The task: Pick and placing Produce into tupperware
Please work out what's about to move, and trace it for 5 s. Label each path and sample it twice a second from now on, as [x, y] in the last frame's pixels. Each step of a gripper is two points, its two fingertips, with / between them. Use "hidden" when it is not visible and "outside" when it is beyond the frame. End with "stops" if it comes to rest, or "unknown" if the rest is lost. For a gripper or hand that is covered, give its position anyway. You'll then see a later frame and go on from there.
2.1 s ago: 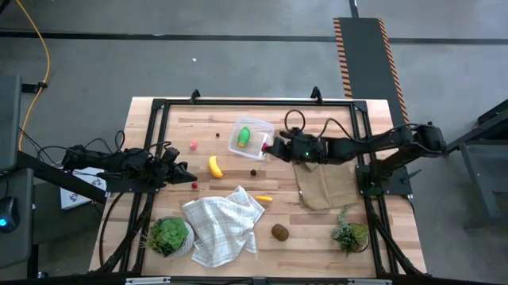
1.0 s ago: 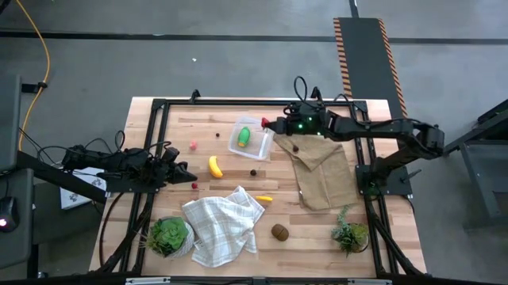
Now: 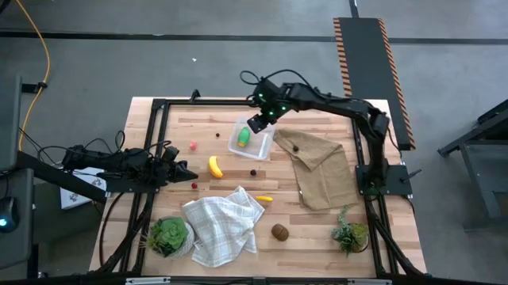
robot's right gripper: [254, 127]/[259, 124] [256, 133]/[260, 129] [254, 143]/[258, 139] [252, 146]/[256, 142] [252, 145]/[257, 140] [232, 119]/[237, 114] [259, 111]/[265, 105] [273, 122]/[280, 116] [293, 142]/[301, 139] [294, 142]/[302, 140] [291, 145]/[298, 143]

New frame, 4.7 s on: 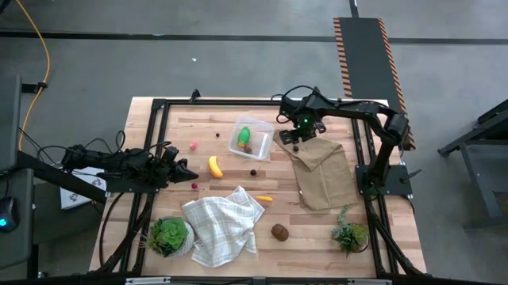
robot's right gripper: [294, 144]/[301, 142] [291, 147]/[299, 145] [291, 147]/[298, 144] [292, 150]/[299, 148] [292, 150]/[298, 148] [293, 149]/[297, 148] [284, 142]/[288, 141] [276, 132]/[280, 130] [260, 135]/[263, 133] [254, 136]/[257, 133] [255, 136]/[258, 134]

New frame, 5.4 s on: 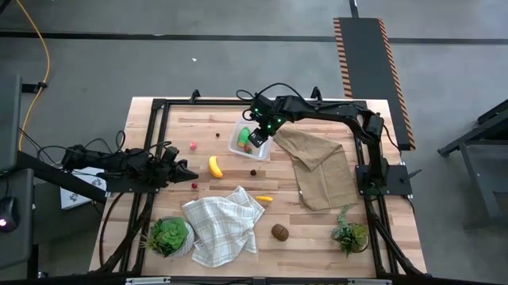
robot's left gripper: [198, 177]/[198, 177] [198, 177]/[198, 177] [198, 177]/[198, 177] [198, 177]/[198, 177] [198, 177]/[198, 177] [198, 177]/[198, 177] [198, 177]/[198, 177] [198, 177]/[198, 177] [198, 176]/[198, 176] [198, 176]/[198, 176] [196, 166]/[196, 166]
robot's right gripper: [256, 140]/[259, 137] [256, 139]/[258, 136] [256, 139]/[258, 136] [256, 138]/[258, 135] [256, 137]/[258, 134] [255, 135]/[258, 132] [255, 137]/[257, 133] [259, 143]/[261, 139] [257, 144]/[259, 141] [256, 145]/[258, 140] [242, 129]/[244, 124]

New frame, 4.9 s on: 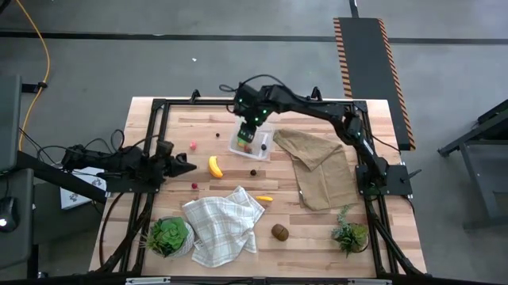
robot's left gripper: [196, 167]/[196, 167] [194, 160]/[194, 160] [211, 168]/[211, 168] [222, 169]/[222, 169] [211, 159]/[212, 159] [195, 153]/[195, 153] [193, 154]/[193, 154] [188, 144]/[196, 147] [188, 140]/[195, 142] [189, 143]/[196, 145] [190, 144]/[196, 146]
robot's right gripper: [243, 132]/[246, 127] [250, 125]/[252, 119] [266, 132]/[269, 125] [279, 174]/[281, 169] [286, 180]/[288, 174] [284, 162]/[287, 156] [284, 152]/[287, 147] [284, 152]/[287, 146] [284, 148]/[287, 143] stops

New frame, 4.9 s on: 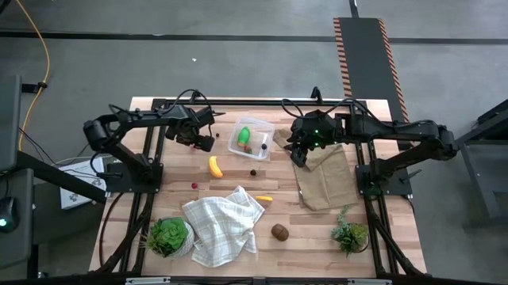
robot's left gripper: [190, 144]/[196, 146] [190, 143]/[196, 145] [189, 143]/[196, 145] [190, 146]/[196, 148] [190, 145]/[197, 147] [191, 145]/[198, 147] [193, 145]/[197, 146] [194, 147]/[197, 148] [195, 145]/[198, 146] [202, 142]/[205, 143] [221, 133]/[223, 134]

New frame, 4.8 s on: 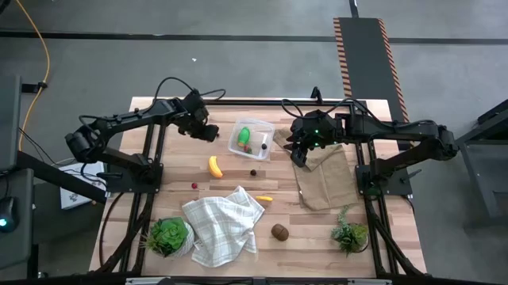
pink raspberry: hidden hidden [241, 120] [242, 120] [250, 123] hidden hidden hidden [257, 153] stops
robot's left gripper: [211, 138]/[213, 139] [231, 130]/[232, 131] [241, 122]/[243, 123] [242, 119]/[244, 121] [249, 122]/[251, 125] [251, 136]/[253, 139] [254, 138]/[255, 140] [256, 137]/[257, 140] [255, 137]/[258, 141] [248, 125]/[250, 127] [231, 114]/[232, 116]
robot's right gripper: [284, 146]/[286, 140] [284, 146]/[286, 140] [284, 146]/[286, 140] [284, 146]/[286, 140] [286, 143]/[288, 137] [299, 130]/[302, 124] stops

